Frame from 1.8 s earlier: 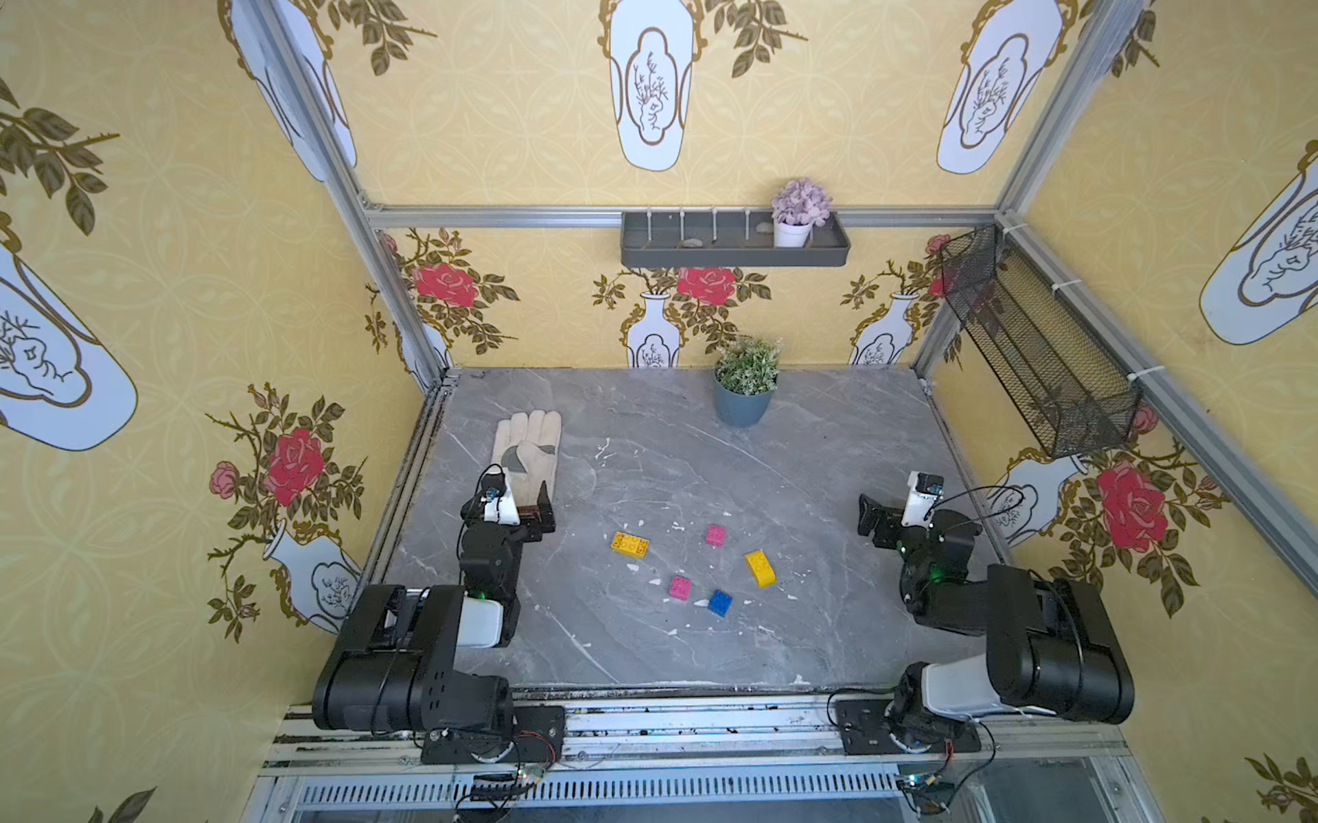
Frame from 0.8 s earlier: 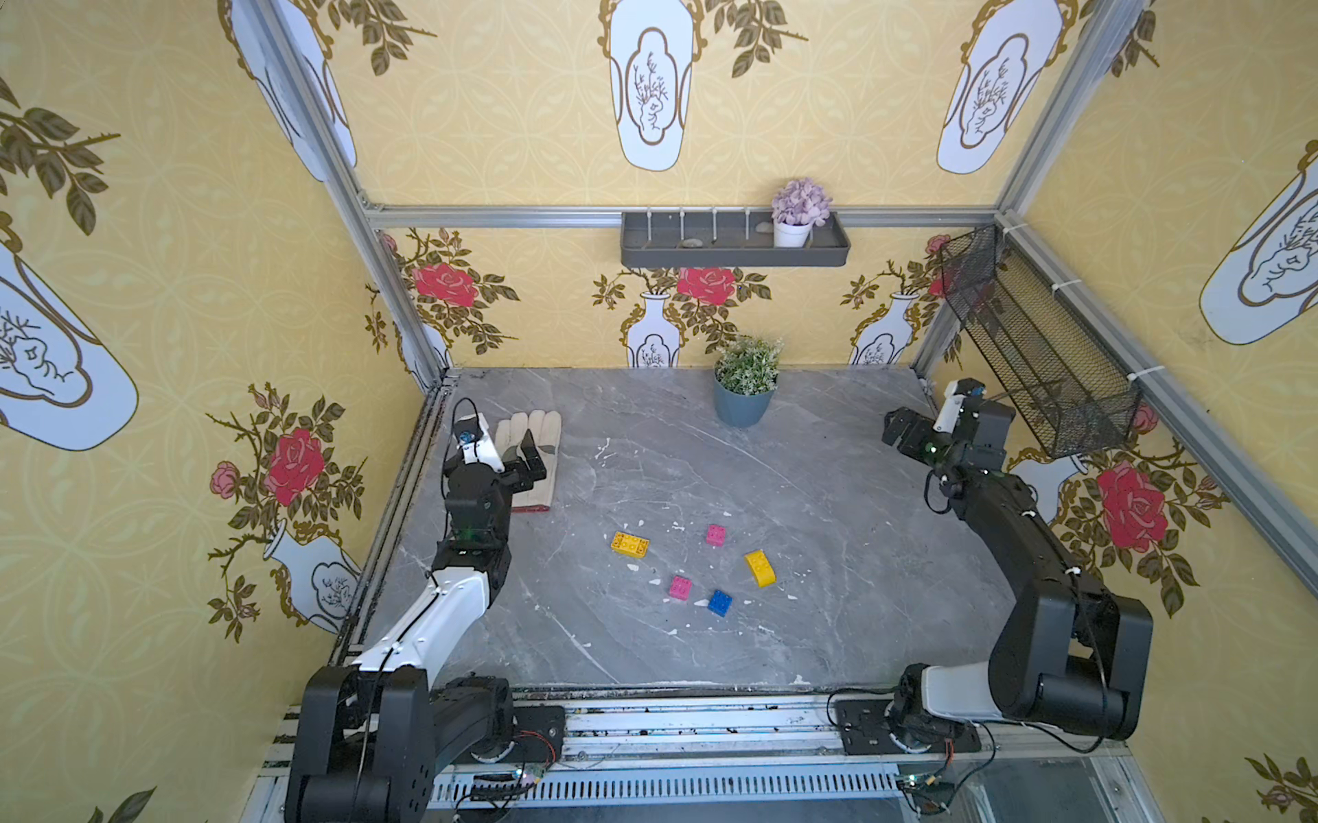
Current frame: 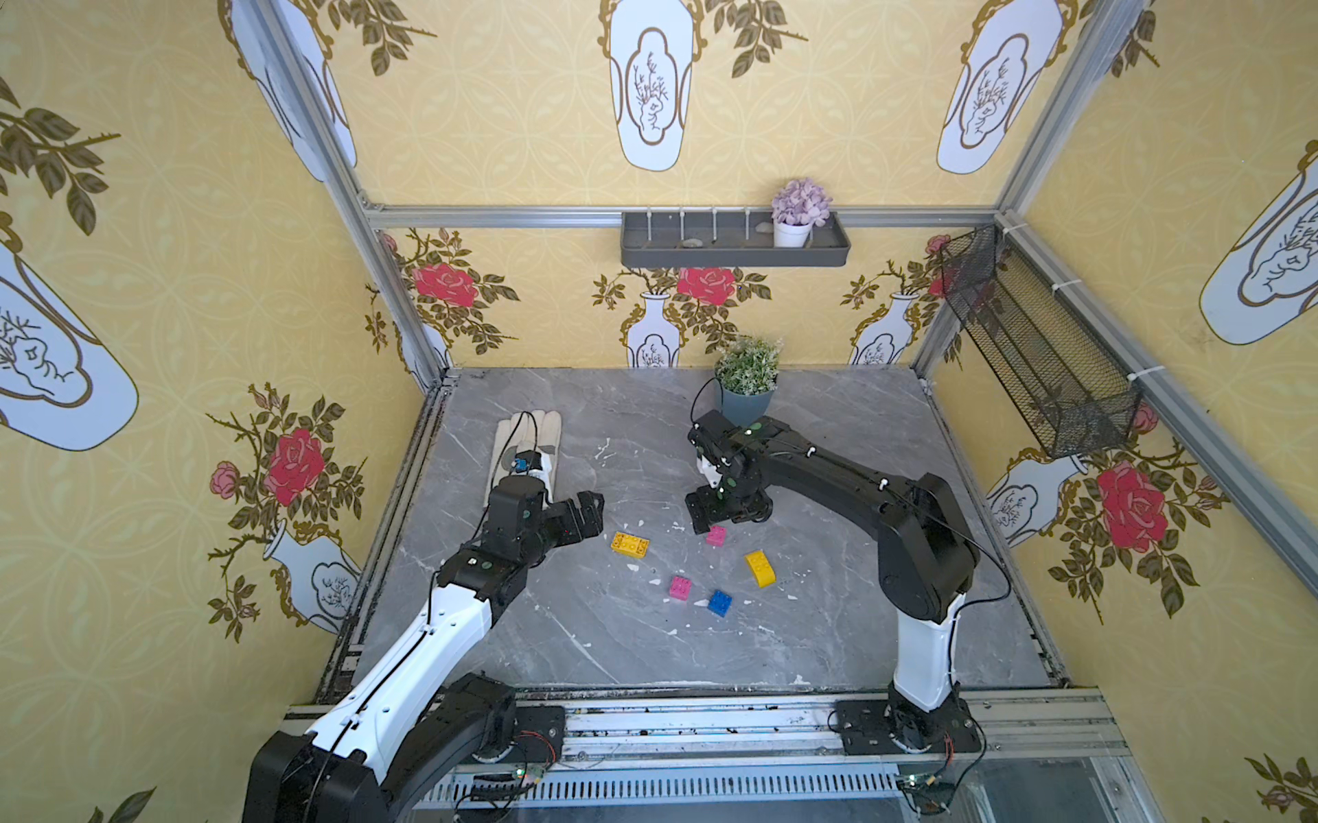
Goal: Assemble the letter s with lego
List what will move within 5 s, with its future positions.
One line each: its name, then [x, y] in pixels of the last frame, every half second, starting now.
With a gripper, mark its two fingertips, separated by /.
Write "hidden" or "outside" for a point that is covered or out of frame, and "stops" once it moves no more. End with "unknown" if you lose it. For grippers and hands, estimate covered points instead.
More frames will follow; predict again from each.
robot's left gripper: [553, 509]/[601, 498] [557, 514]/[604, 503] [556, 519]/[603, 508] [555, 523]/[603, 513] [555, 524]/[603, 514] [554, 527]/[603, 517] [555, 528]/[603, 517] [556, 525]/[603, 512] [518, 521]/[568, 498] [505, 528]/[558, 504] [504, 522]/[558, 501]
robot's right gripper: [697, 530]/[740, 519] [698, 535]/[733, 523] [691, 537]/[723, 527] [692, 545]/[717, 536] [698, 540]/[719, 529] [696, 546]/[714, 535] [699, 544]/[713, 536] [665, 519]/[678, 509] [637, 534]/[647, 521] [637, 543]/[644, 529] [634, 548]/[642, 534]

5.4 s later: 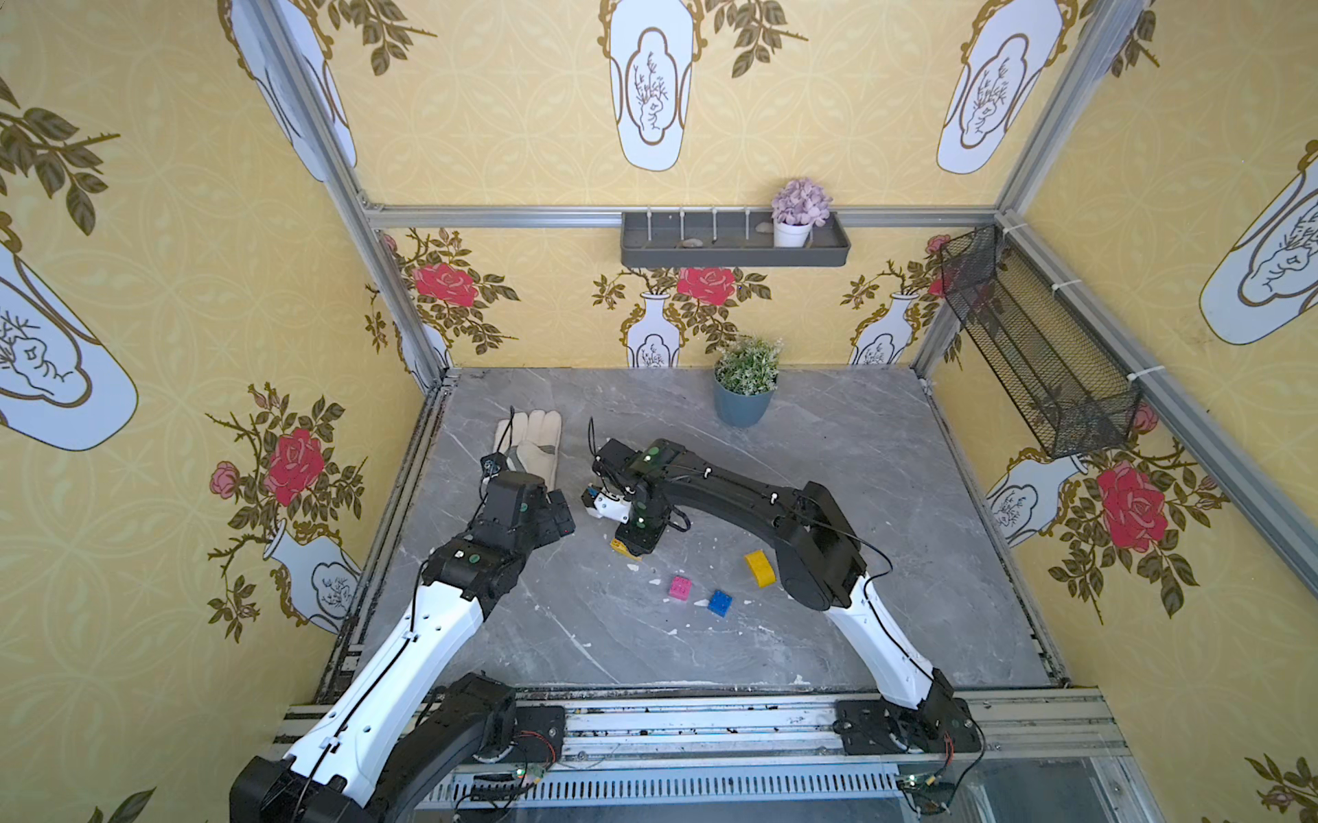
yellow long lego brick: [628, 545] [628, 545] [624, 541] hidden hidden [675, 561] [675, 560] hidden hidden hidden hidden
robot's right gripper: [635, 553]/[643, 539] [639, 560]/[648, 547] [632, 551]/[640, 538] [673, 561]/[683, 548] [686, 573]/[699, 558] [679, 563]/[698, 543] [682, 566]/[695, 553] [680, 560]/[691, 548] [679, 561]/[690, 549] [676, 559]/[688, 547] [671, 546]/[691, 526]

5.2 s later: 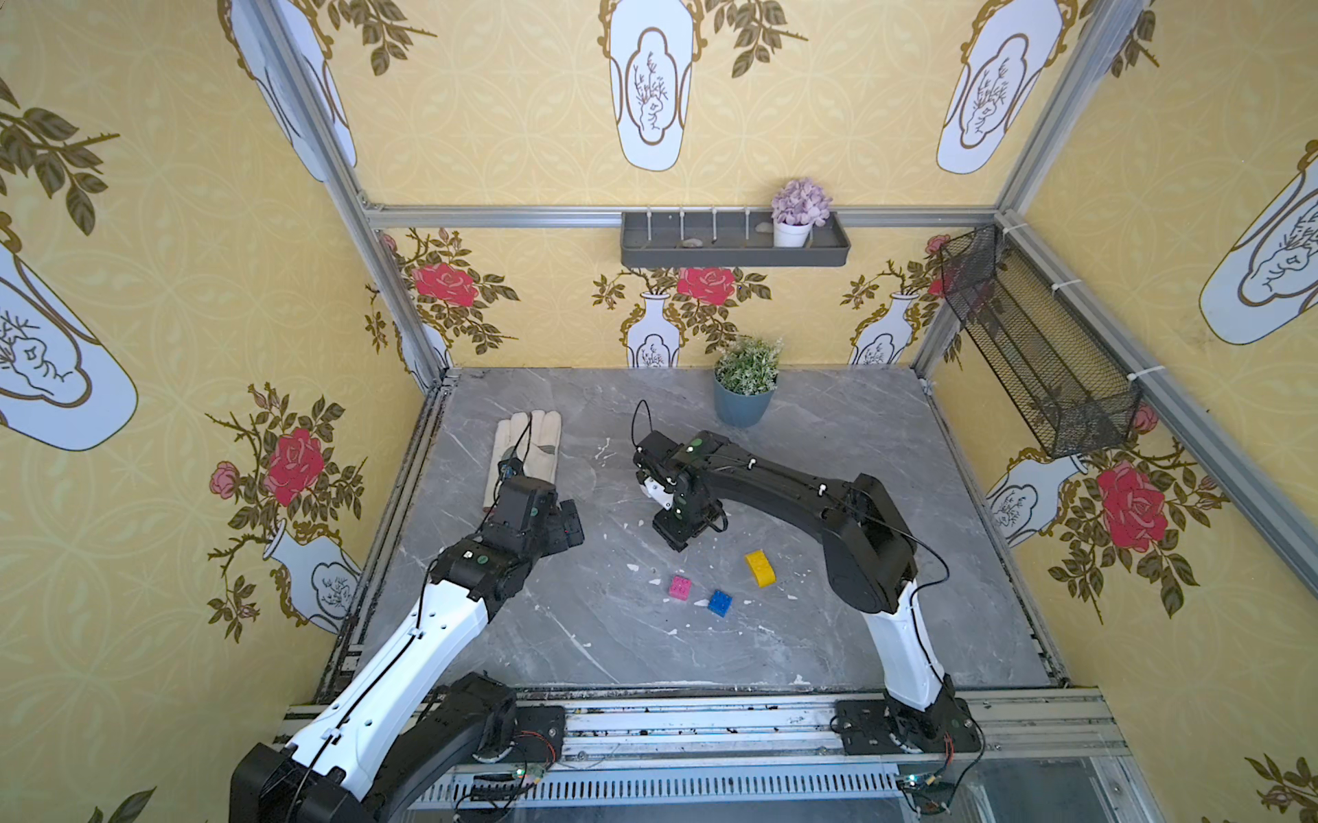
robot's left gripper: [515, 528]/[571, 513] [539, 534]/[591, 518] stops
robot's right gripper: [674, 545]/[697, 524] [694, 604]/[719, 582] [699, 615]/[724, 591] [710, 617]/[729, 600] [709, 606]/[722, 595] [683, 579]/[697, 569] [673, 583]/[685, 571] stops

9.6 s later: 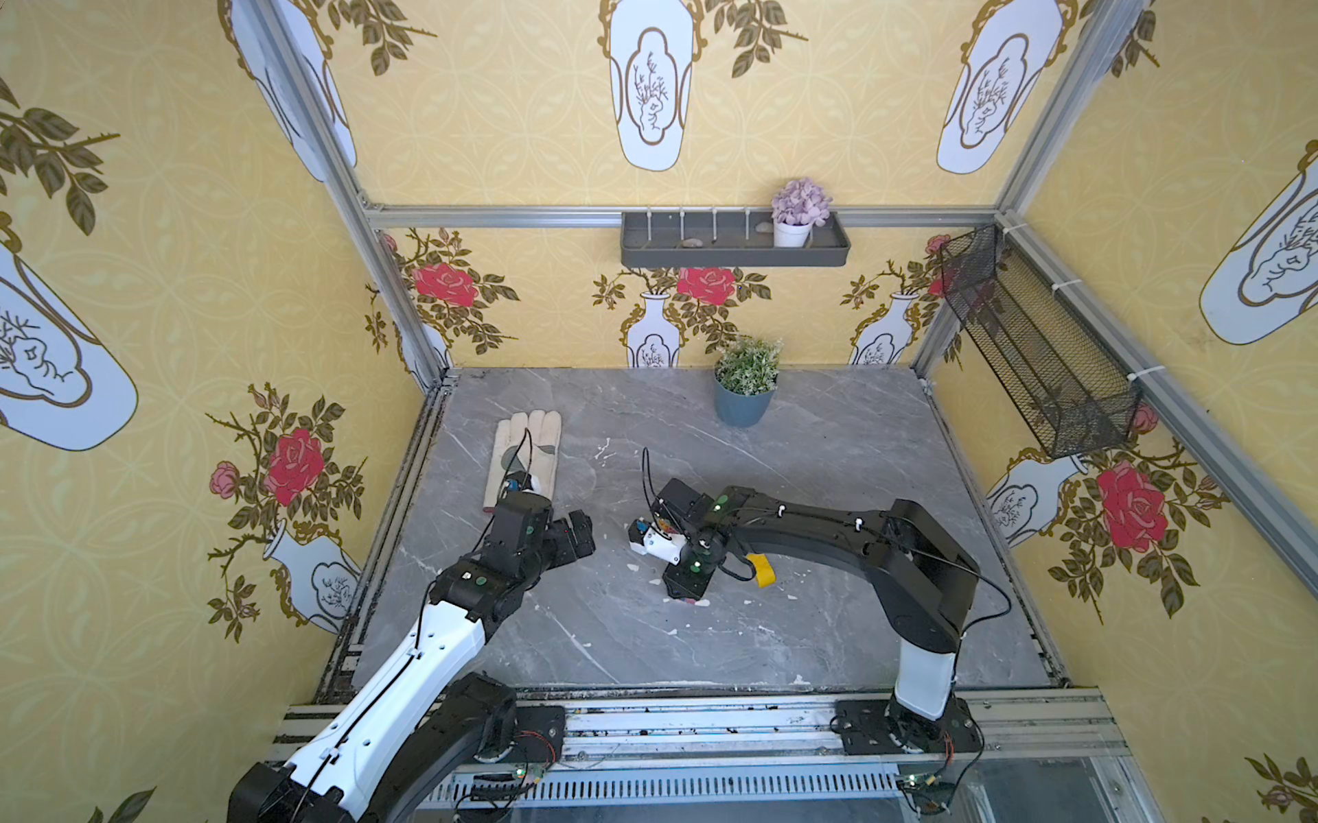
blue square lego brick: hidden hidden hidden hidden hidden [659, 549] [658, 555] [669, 556] [680, 571] [690, 586] [695, 589]
pink square lego brick: [688, 595] hidden hidden [696, 563] [679, 562] [665, 560] [661, 566] hidden hidden [620, 574] [607, 575]
robot's left gripper: [538, 537]/[589, 521] [538, 537]/[589, 521] [538, 537]/[589, 521] [549, 541]/[598, 526] [612, 574]/[650, 564] [619, 577]/[657, 567] [613, 579]/[654, 567] [595, 547]/[638, 533] [583, 576]/[619, 563] [604, 579]/[625, 571] [604, 573]/[607, 572]
robot's right gripper: [674, 597]/[682, 582] [675, 596]/[683, 581] [678, 576]/[686, 562] [682, 556]/[697, 550] [669, 541]/[686, 544] [648, 538]/[664, 543] [645, 545]/[661, 550] [658, 547]/[675, 551] [674, 585]/[691, 585] stops

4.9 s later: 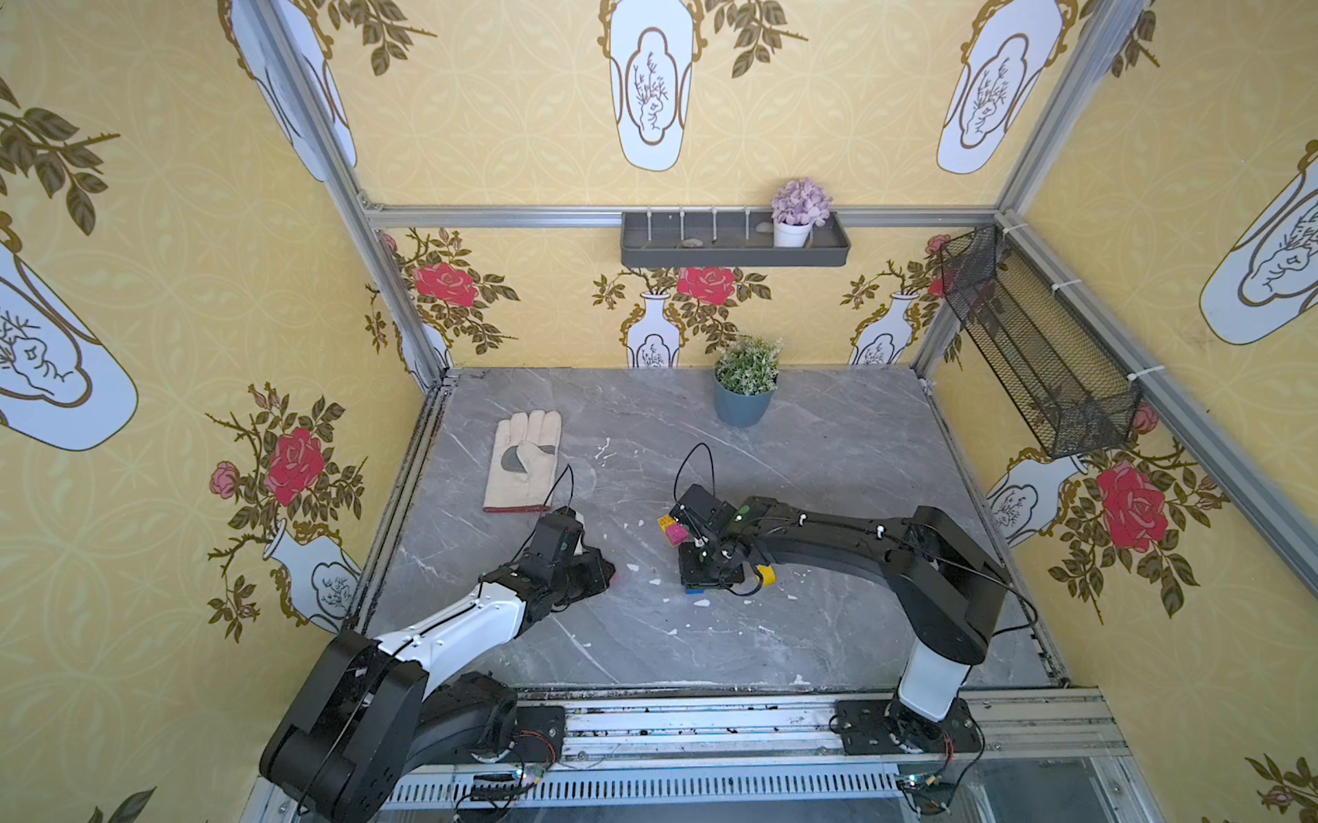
blue square lego brick: [694, 588] [699, 590] [711, 590] [723, 588] stops
pink square lego brick: [607, 576] [606, 571] [626, 546] [653, 518] [655, 504] [652, 503] [669, 491] [706, 529] [728, 554] [737, 551] [741, 549]
robot's left gripper: [603, 573]/[610, 571] [602, 570]/[608, 568] [622, 558]/[628, 556] [646, 517]/[650, 513] [650, 504]/[652, 500] [649, 507]/[651, 502] [641, 516]/[654, 489] [585, 520]/[626, 501] [578, 534]/[622, 520] stops
robot's right gripper: [684, 581]/[701, 581] [686, 581]/[703, 581] [691, 571]/[728, 567] [676, 541]/[699, 512] [652, 521]/[667, 488] [645, 516]/[655, 487] [655, 509]/[661, 493] [701, 532]/[715, 528] [709, 573]/[726, 571] [730, 552]/[746, 550] [731, 553]/[752, 550]

